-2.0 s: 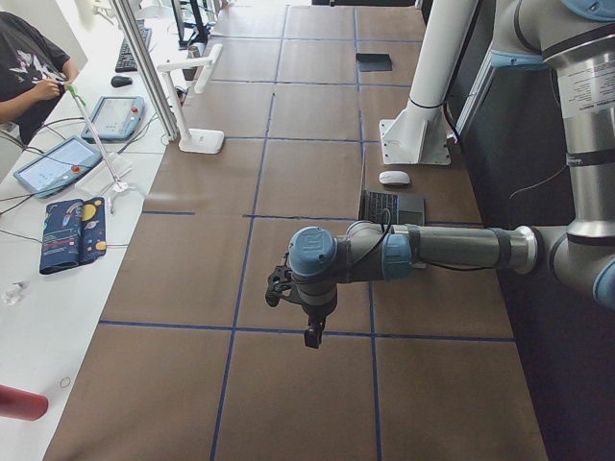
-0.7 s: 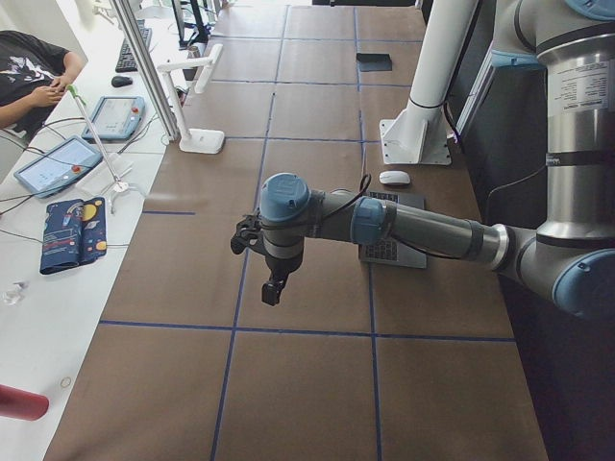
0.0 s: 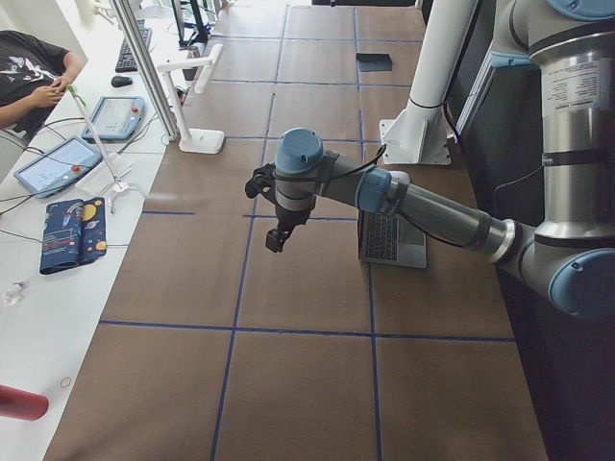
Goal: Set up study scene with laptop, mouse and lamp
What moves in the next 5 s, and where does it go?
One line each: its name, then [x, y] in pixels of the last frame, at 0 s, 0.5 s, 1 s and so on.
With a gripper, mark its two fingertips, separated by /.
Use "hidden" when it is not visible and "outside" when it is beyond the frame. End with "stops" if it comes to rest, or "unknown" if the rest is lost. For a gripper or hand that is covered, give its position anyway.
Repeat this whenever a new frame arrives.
grey open laptop: [389, 225] [389, 225] [389, 225] [389, 225] [389, 225] [388, 223] [387, 222] [379, 218] [366, 213] [346, 202] [318, 188]
robot's left gripper: [280, 248]/[302, 223] [303, 202]/[328, 185] [319, 191]/[348, 180] [333, 189]/[362, 182] [340, 191]/[369, 185] [340, 194]/[365, 190] [350, 190]/[352, 189] [349, 181]/[350, 181] [339, 178]/[341, 178] [314, 171]/[315, 171] [285, 155]/[286, 155]

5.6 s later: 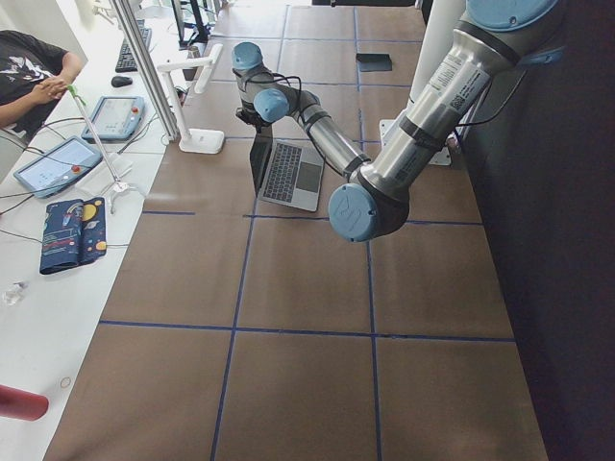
grey open laptop: [284, 170] [267, 165] [250, 159] [238, 156] stops
robot's left gripper: [260, 132]/[261, 132] [243, 121]/[244, 121] [228, 115]/[231, 115] [222, 115]/[226, 115] [220, 121]/[231, 122] [236, 138]/[251, 140] [257, 164]/[281, 165] [262, 200]/[291, 195] [276, 238]/[300, 221] [284, 244]/[305, 224] [286, 236]/[306, 216]
robot's right gripper: [334, 7]/outside [335, 7]/outside [335, 7]/outside [335, 7]/outside [335, 7]/outside [335, 7]/outside [334, 7]/outside [332, 10]/[329, 3] [336, 17]/[332, 11] [347, 29]/[345, 24] [359, 34]/[358, 29]

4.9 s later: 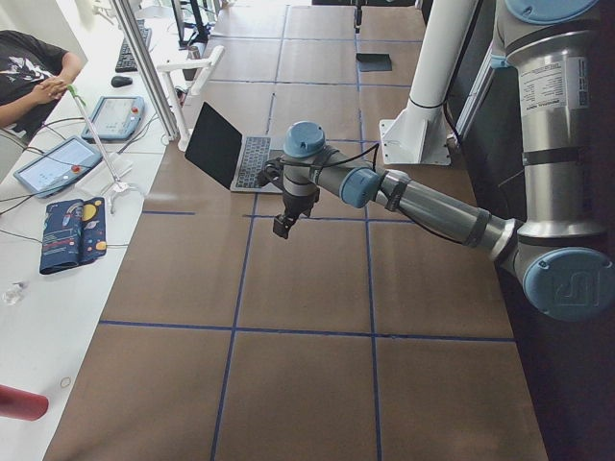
black mouse pad: [374, 61] [374, 61] [374, 61] [374, 61] [375, 63] [368, 66] [356, 71] [337, 81] [313, 95] [289, 112] [279, 117]
robot's right gripper: [358, 33]/[356, 29] [362, 41]/[360, 35] [364, 54]/[363, 48] [367, 58]/[366, 53] [367, 57]/[367, 57] [365, 56]/[365, 56] [352, 60]/[352, 60] [333, 72]/[333, 71] [308, 84]/[308, 84] [283, 101]/[283, 101] [267, 111]/[267, 111]

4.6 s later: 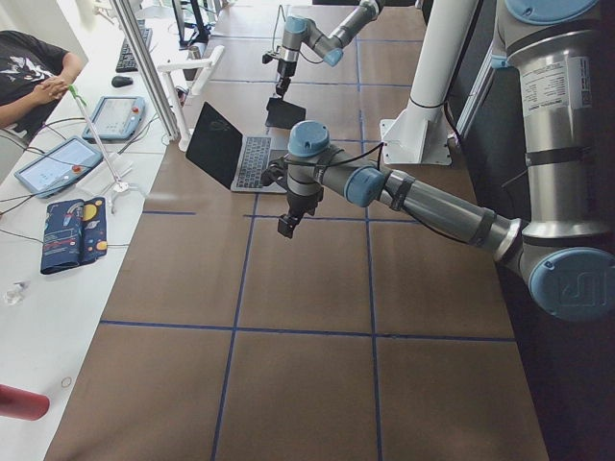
black mouse pad: [285, 114] [278, 118] [271, 122] stops
robot's left gripper: [289, 236]/[309, 215] [290, 237]/[310, 216] [289, 235]/[309, 215] [287, 221]/[306, 201] [301, 200]/[316, 179] [323, 189]/[334, 170] [352, 187]/[358, 170] [381, 187]/[386, 170] [396, 185]/[401, 168] stops
robot's right gripper: [280, 103]/[280, 103] [266, 111]/[266, 111] [263, 114]/[268, 109] [269, 100]/[276, 92] [288, 76]/[290, 66] [304, 52]/[302, 42] [320, 23]/[315, 14] [331, 6]/outside stops

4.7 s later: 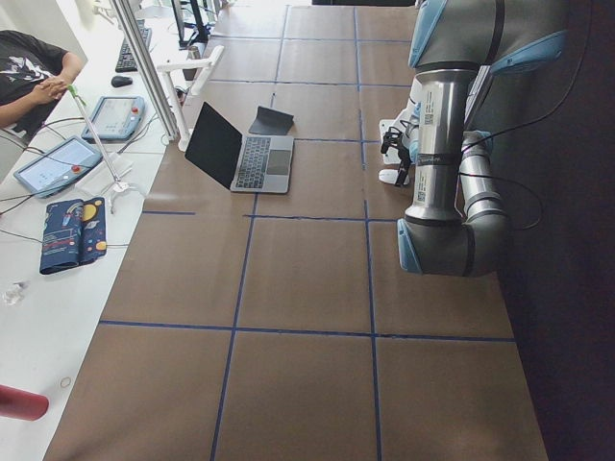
white computer mouse: [394, 178] [393, 177] [392, 177] [385, 172] [374, 165] [356, 147] [334, 133] [309, 121] [284, 110] [272, 109] [264, 110]
robot's left gripper: [397, 185]/[401, 169] [398, 187]/[401, 171] [397, 187]/[400, 173] [394, 185]/[396, 174] [379, 175]/[381, 164] [361, 158]/[364, 147] [340, 142]/[342, 132] [314, 129]/[316, 120] [290, 119]/[292, 110] [276, 115]/[278, 107] [269, 118]/[272, 108]

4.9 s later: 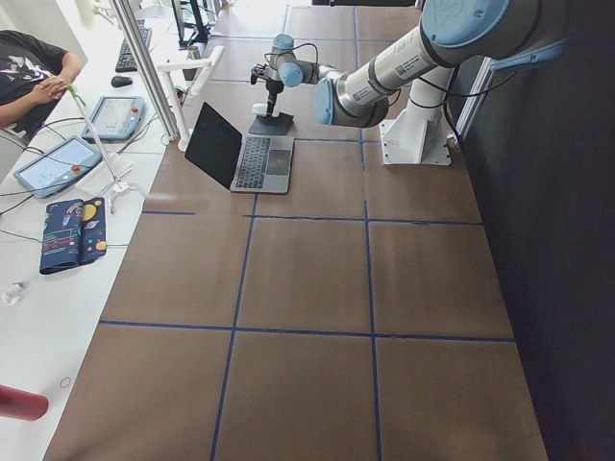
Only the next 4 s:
robot's left gripper: [270, 118]/[272, 108] [270, 117]/[273, 104] [271, 116]/[275, 102] [278, 132]/[284, 117] [279, 151]/[290, 136] [273, 179]/[289, 164] [265, 229]/[283, 208] [277, 291]/[294, 263] [300, 333]/[313, 299]

